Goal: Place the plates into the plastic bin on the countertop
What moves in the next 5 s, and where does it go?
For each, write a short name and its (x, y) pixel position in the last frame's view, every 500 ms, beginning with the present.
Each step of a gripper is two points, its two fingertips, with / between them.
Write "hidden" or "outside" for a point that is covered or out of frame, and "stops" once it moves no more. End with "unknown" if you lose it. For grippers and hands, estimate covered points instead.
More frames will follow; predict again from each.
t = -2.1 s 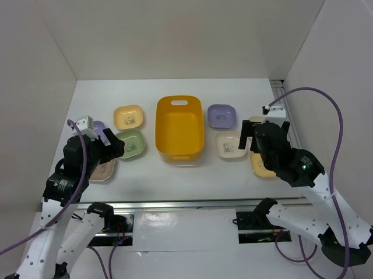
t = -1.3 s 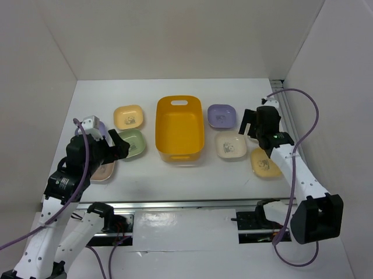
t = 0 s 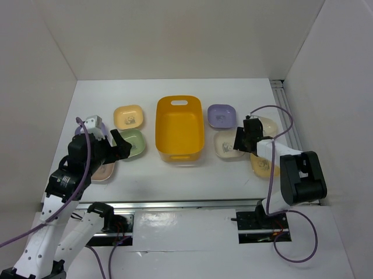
cream square plate: (229, 144) (226, 140) (223, 125) (210, 101) (184, 104) (181, 113) (183, 124) stops
robot's left gripper: (111, 149)/(131, 144) (112, 149)/(131, 145) (111, 149)/(131, 145) (111, 149)/(131, 145) (111, 149)/(131, 145) (112, 150)/(132, 145) (112, 155)/(130, 145) (121, 158)/(136, 147) (128, 150)/(143, 140) (130, 143)/(144, 135) (134, 141)/(142, 136)
robot's right gripper: (236, 146)/(245, 148) (239, 145)/(241, 145) (247, 131)/(248, 131) (226, 100)/(227, 100) (198, 108)/(198, 108) (188, 114)/(195, 114) (165, 115)/(185, 112) (174, 115)/(195, 110) (176, 128)/(196, 121) stops

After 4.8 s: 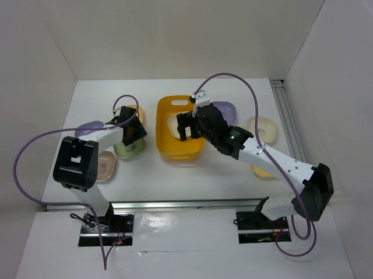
green square plate: (129, 145) (126, 145) (126, 144) (133, 129) (158, 106) (176, 111) (179, 118) (181, 122) stops
robot's left gripper: (132, 141)/(144, 135) (137, 137)/(139, 135) (138, 135)/(140, 134) (140, 115)/(141, 115) (169, 91)/(169, 91) (187, 103)/(187, 102) (187, 107)/(188, 106) (184, 113)/(196, 105) (174, 106)/(192, 97) (145, 144)/(165, 139) (127, 153)/(147, 147)
robot's right gripper: (178, 129)/(198, 121) (179, 129)/(198, 122) (179, 128)/(199, 121) (183, 125)/(203, 119) (199, 112)/(222, 109) (203, 115)/(226, 112) (204, 118)/(227, 115) (205, 120)/(228, 117) (233, 106)/(252, 110) (225, 105)/(242, 107) (237, 115)/(238, 115)

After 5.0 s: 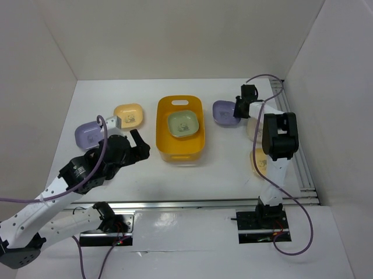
purple square plate: (227, 113) (224, 104) (190, 96) (181, 114) (184, 121) stops
brown square plate: (95, 167) (95, 167) (95, 167) (95, 167) (95, 167) hidden (95, 167) (95, 167) (96, 169) (106, 176) (119, 163)
robot's left gripper: (128, 152)/(148, 146) (105, 157)/(127, 151) (97, 163)/(118, 155) (99, 163)/(120, 155) (99, 163)/(121, 156) (108, 165)/(129, 155) (102, 168)/(118, 155) (105, 160)/(120, 147) (109, 165)/(119, 156) (112, 161)/(113, 160) (124, 151)/(125, 150)
robot's right gripper: (236, 116)/(239, 116) (243, 103)/(243, 103) (208, 89)/(208, 89) (195, 110)/(195, 110) (187, 107)/(195, 105) (176, 103)/(195, 95) (183, 131)/(201, 122) (181, 135)/(199, 126) (181, 134)/(199, 125) (182, 134)/(199, 125) (186, 130)/(205, 122)

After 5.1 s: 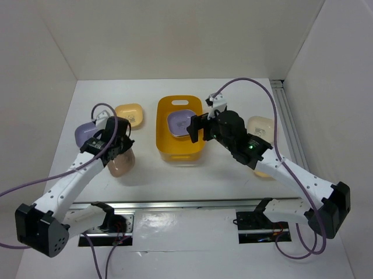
brown square plate: (121, 161) (149, 125) (176, 115) (182, 119) stops
yellow square plate: (128, 116) (128, 116) (128, 116) (128, 116) (128, 116) (128, 116) (128, 116) (129, 115) (131, 109) (137, 78) (177, 97)
robot's left gripper: (127, 143)/(128, 142) (158, 97)/(159, 96) (187, 99)/(188, 98) (187, 106)/(191, 103) (165, 86)/(182, 73) (95, 98)/(108, 84) (104, 108)/(118, 99) (108, 113)/(120, 106) (117, 111)/(117, 111) (118, 85)/(118, 85) (161, 98)/(161, 98)
robot's right gripper: (188, 128)/(207, 120) (204, 117)/(226, 113) (209, 119)/(231, 115) (206, 123)/(228, 119) (205, 126)/(226, 121) (193, 138)/(212, 130) (191, 142)/(208, 134) (191, 141)/(208, 133) (193, 139)/(210, 131) (203, 130)/(224, 125) (234, 119)/(254, 125)

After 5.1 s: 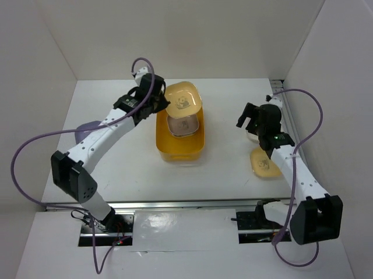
yellow square plate: (183, 100) (187, 110) (185, 115) (183, 121) stops
cream square plate: (262, 130) (262, 130) (262, 130) (262, 130) (262, 127) (246, 114) (213, 90) (189, 103) (183, 119) stops
robot's left gripper: (165, 102)/(165, 102) (171, 113)/(171, 113) (164, 117)/(177, 112) (168, 110)/(187, 103) (149, 127)/(168, 122) (135, 137)/(156, 133) (116, 143)/(138, 137) (113, 146)/(135, 140) (113, 146)/(135, 140) (112, 154)/(130, 143) (104, 133)/(118, 121)
robot's right gripper: (239, 119)/(258, 126) (241, 118)/(259, 125) (237, 120)/(254, 125) (236, 125)/(253, 130) (243, 130)/(248, 131) (234, 123)/(235, 123) (199, 95)/(200, 95) (173, 114)/(173, 114) (167, 127)/(180, 119) (162, 118)/(182, 106) (178, 142)/(196, 131)

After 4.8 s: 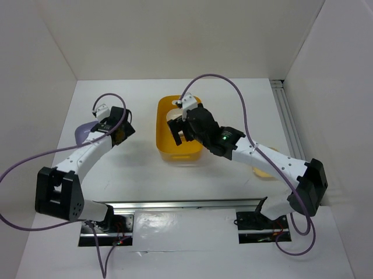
purple square plate: (91, 135) (93, 135) (98, 138) (112, 141) (143, 121) (179, 115) (183, 118) stops
yellow square plate: (267, 163) (267, 163) (267, 163) (267, 163) (267, 163) (267, 163) (267, 163) (267, 163) (267, 163) (261, 164) (241, 144)
robot's left gripper: (110, 143)/(126, 132) (104, 138)/(117, 127) (108, 136)/(115, 129) (117, 131)/(118, 130) (151, 105)/(152, 104) (192, 102)/(193, 102) (182, 106)/(196, 99) (179, 118)/(198, 112) (150, 149)/(171, 146) (142, 155)/(162, 152) (135, 157)/(155, 154)
robot's right gripper: (174, 132)/(192, 121) (176, 144)/(194, 133) (176, 144)/(194, 133) (178, 142)/(196, 132) (197, 127)/(220, 123) (215, 126)/(238, 126) (214, 129)/(237, 129) (225, 141)/(246, 145) (238, 155)/(256, 163) (242, 159)/(250, 163) (234, 146)/(234, 146)

